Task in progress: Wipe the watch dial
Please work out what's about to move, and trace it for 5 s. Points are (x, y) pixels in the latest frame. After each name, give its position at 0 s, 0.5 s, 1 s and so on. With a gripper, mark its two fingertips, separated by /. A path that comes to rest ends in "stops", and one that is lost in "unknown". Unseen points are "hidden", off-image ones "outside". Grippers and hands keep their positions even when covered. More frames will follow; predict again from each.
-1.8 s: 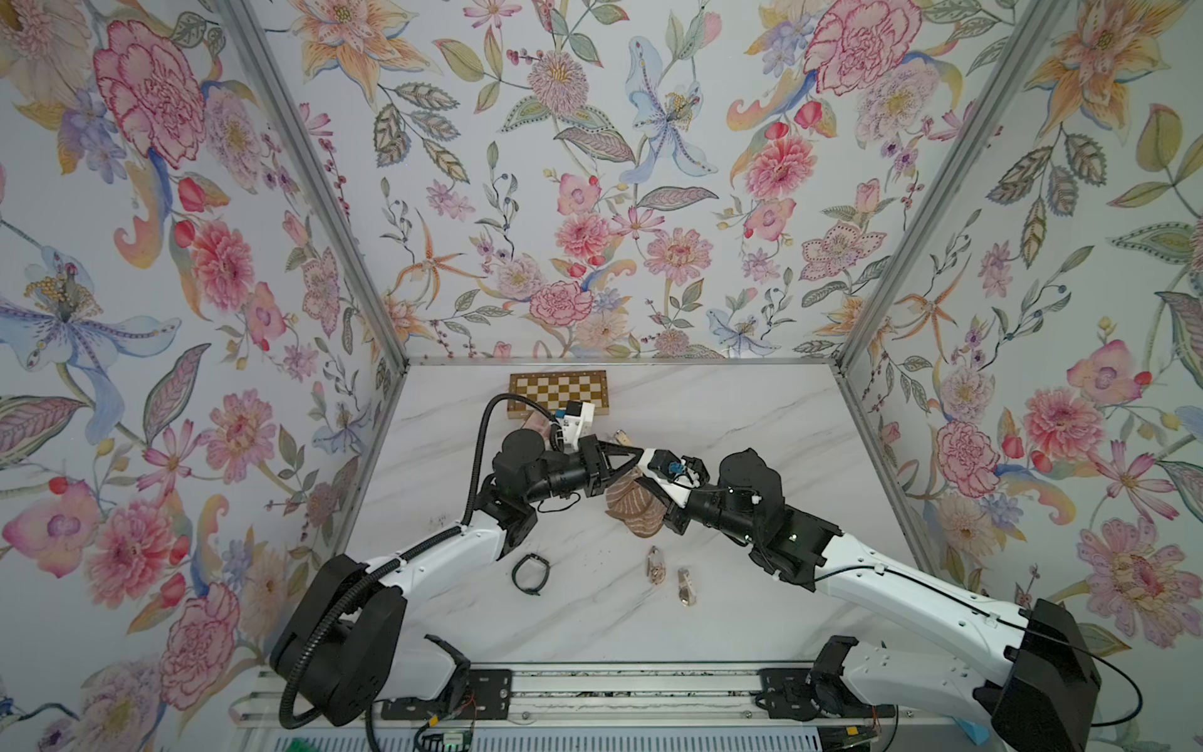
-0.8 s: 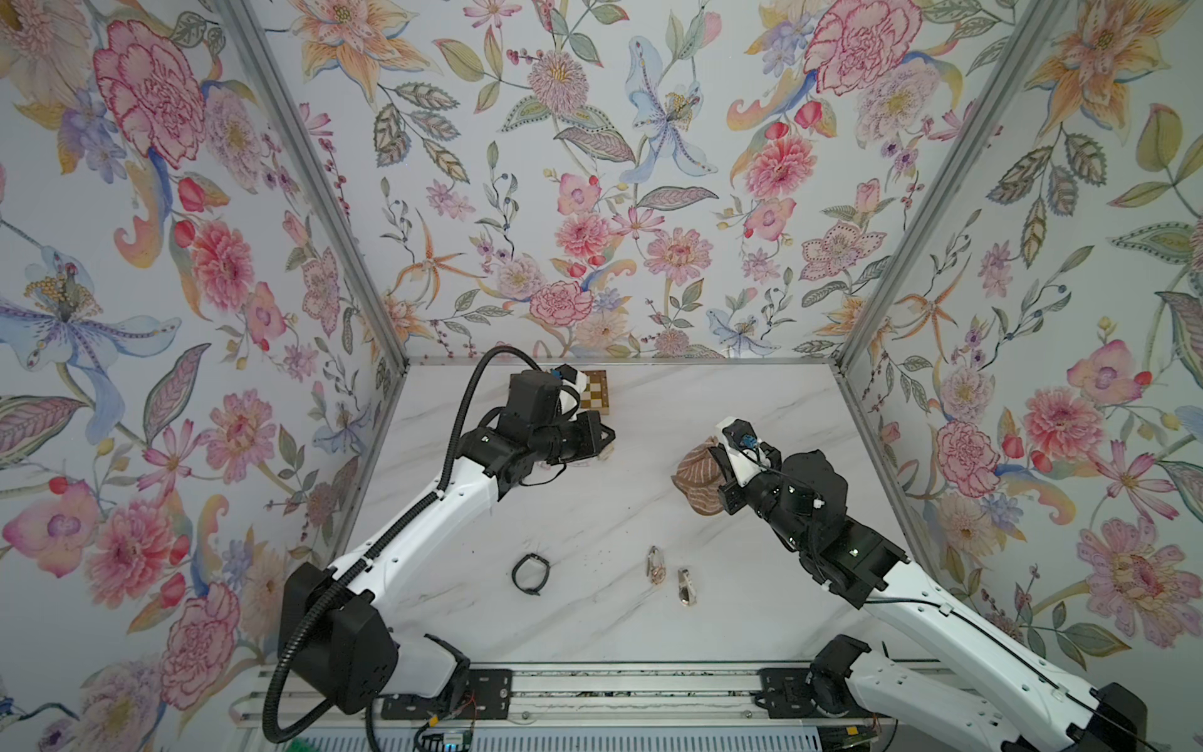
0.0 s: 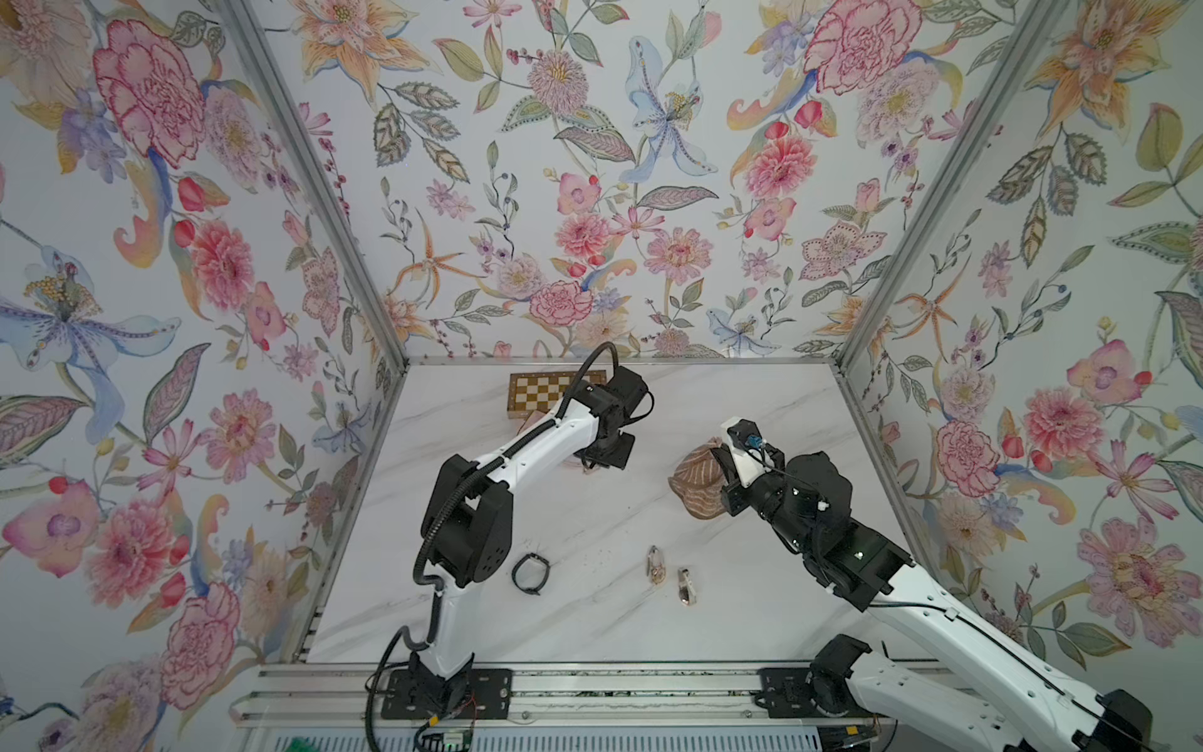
brown striped cloth: (697, 481) (710, 481) (714, 485) (711, 488) (707, 490) (692, 492) (683, 504) (677, 519) stops
beige watch: (590, 464) (628, 444) (637, 453) stops
black watch: (530, 573) (530, 573) (530, 573) (530, 573) (530, 573) (530, 573) (530, 573) (530, 573) (539, 555) (549, 536) (558, 525)
robot's left gripper: (606, 460)/(606, 460) (643, 434)/(643, 434) (650, 438)/(650, 438) (649, 455)/(650, 455) (636, 441)/(662, 452) (580, 479)/(605, 477) (539, 551)/(554, 530) (532, 562)/(546, 538) (535, 552)/(552, 530) (563, 528)/(586, 516) (558, 520)/(576, 516)
robot's right gripper: (712, 447)/(712, 447) (727, 446)/(727, 446) (729, 450)/(729, 450) (728, 453)/(728, 453) (721, 455)/(721, 455) (704, 457)/(704, 457) (685, 475)/(685, 475) (686, 485)/(686, 484) stops

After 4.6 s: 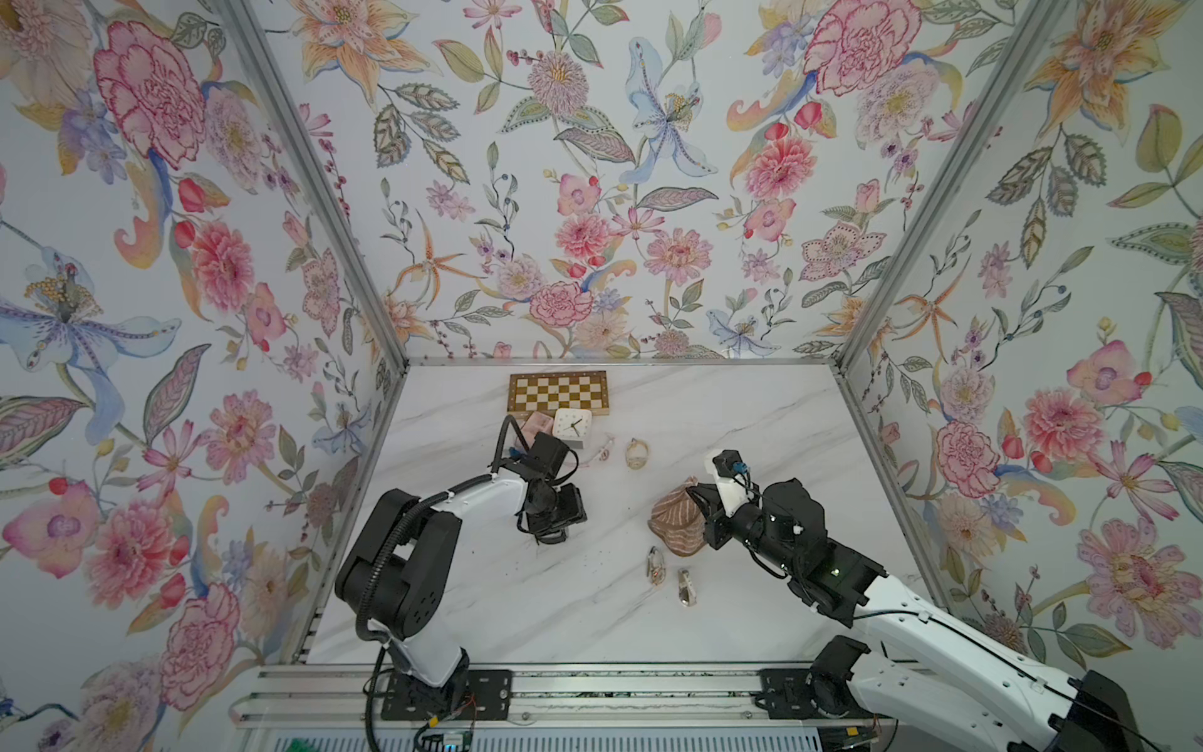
black watch: (551, 532) (560, 523) (570, 513) (579, 504) (579, 504) (579, 504) (579, 504) (579, 504) (579, 504) (579, 504) (593, 480)
robot's left gripper: (562, 527)/(586, 518) (557, 515)/(575, 513) (588, 505)/(605, 512) (588, 497)/(602, 503) (588, 498)/(601, 503) (588, 499)/(598, 502) (584, 496)/(595, 500) (580, 496)/(596, 499) (581, 495)/(595, 497) (586, 496)/(591, 496) (603, 480)/(603, 480)

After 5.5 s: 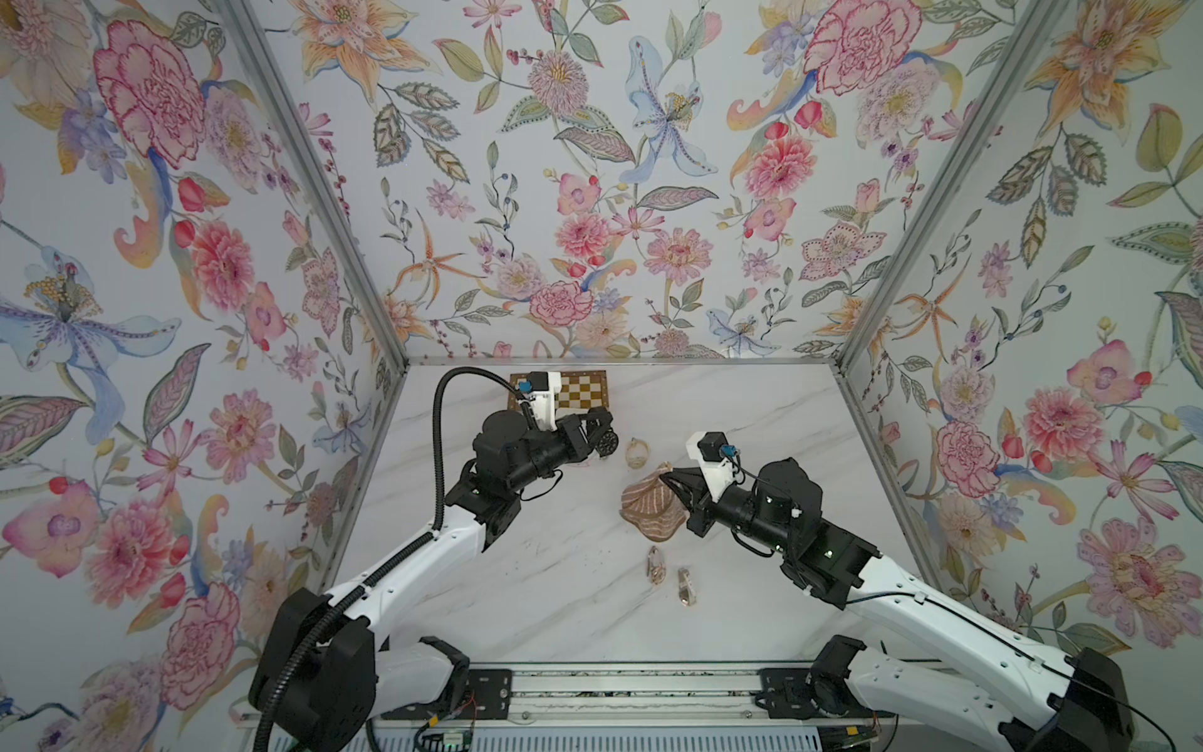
brown striped cloth: (652, 506) (622, 515) (620, 510) (626, 503) (615, 515) (618, 511) (626, 506) (629, 507) (632, 505) (635, 502) (641, 499)
black watch: (603, 436) (613, 438) (621, 439) (626, 440) (628, 440) (628, 440) (628, 440) (629, 441) stops
robot's left gripper: (611, 417)/(611, 417) (623, 424)/(624, 424) (638, 438)/(639, 438) (645, 441)/(645, 442) stops
robot's right gripper: (661, 474)/(661, 473) (634, 478)/(634, 478) (628, 473)/(628, 473) (636, 464)/(636, 464) (632, 469)/(632, 469) (635, 467)/(635, 467) (638, 465)/(638, 465) (633, 471)/(633, 471) (634, 469)/(634, 468) (632, 469)/(632, 469) (651, 463)/(651, 463)

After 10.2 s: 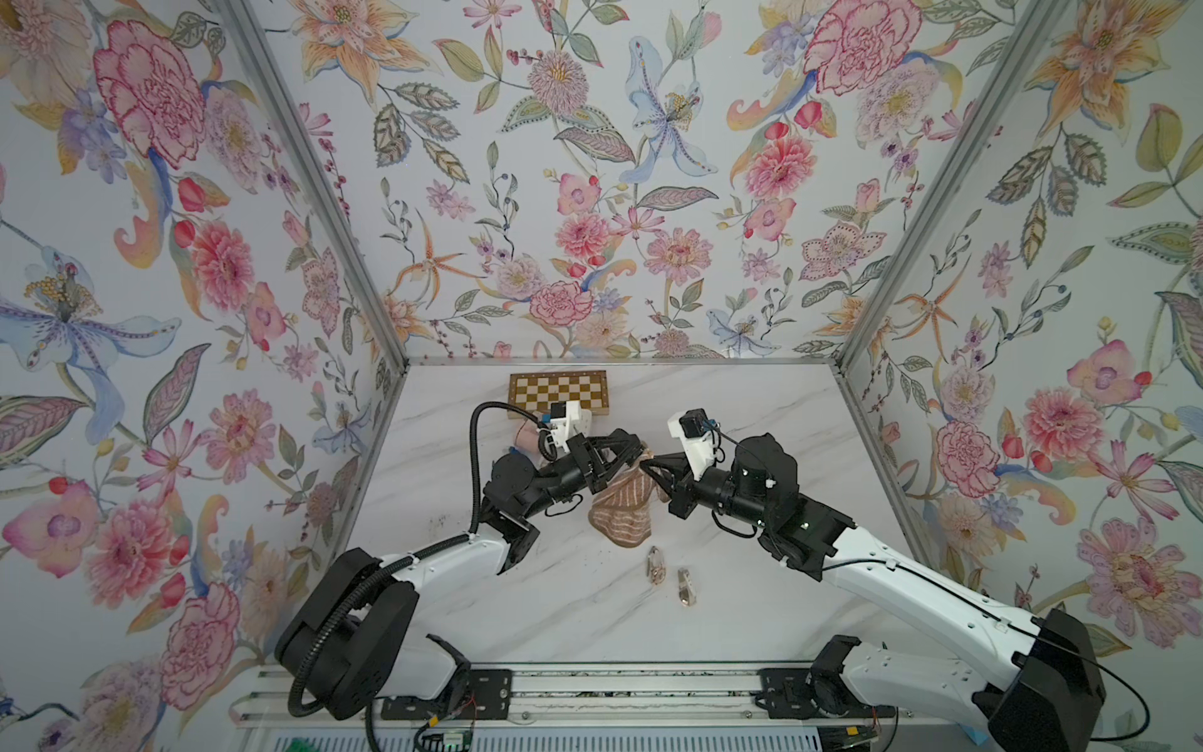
brown striped cloth: (622, 508) (624, 504) (623, 506) (621, 508) (623, 507) (628, 501) (631, 500) (608, 514) (605, 515) (641, 506) (676, 496)
black watch: (624, 446) (624, 446) (623, 445) (623, 444) (622, 444) (622, 444) (622, 444) (622, 444) (620, 444) (610, 447) (600, 451)
robot's right gripper: (642, 462)/(642, 462) (636, 465)/(636, 465) (629, 472)/(629, 472) (628, 475)/(628, 475) (630, 473)/(630, 473) (628, 474)/(628, 474) (630, 473)/(630, 473) (640, 461)/(641, 461) (631, 465)/(631, 465) (646, 457)/(646, 457) (709, 446)/(709, 446)

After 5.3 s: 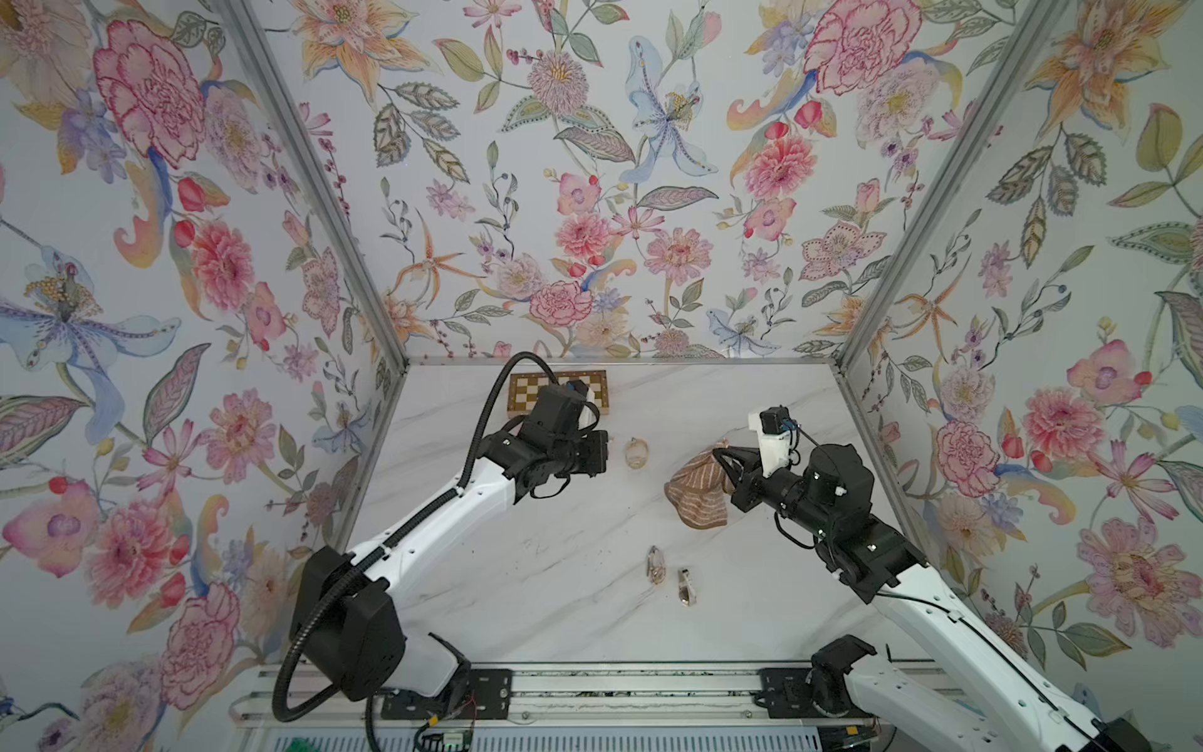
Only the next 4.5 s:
brown striped cloth: (697, 491) (699, 494) (702, 497) (708, 500) (716, 505) (720, 507) stops
black watch: (594, 453) (568, 472) (553, 483) stops
robot's left gripper: (605, 451)/(606, 451) (576, 480)/(577, 480) (561, 480)/(574, 483) (571, 443)/(596, 445) (641, 512)/(662, 513) (665, 539)/(687, 542) (659, 546)/(679, 549) (664, 553)/(676, 556) stops
robot's right gripper: (715, 451)/(716, 451) (710, 461)/(711, 461) (709, 462)/(709, 462) (713, 465)/(713, 465) (726, 472)/(726, 472) (727, 473)/(727, 473) stops

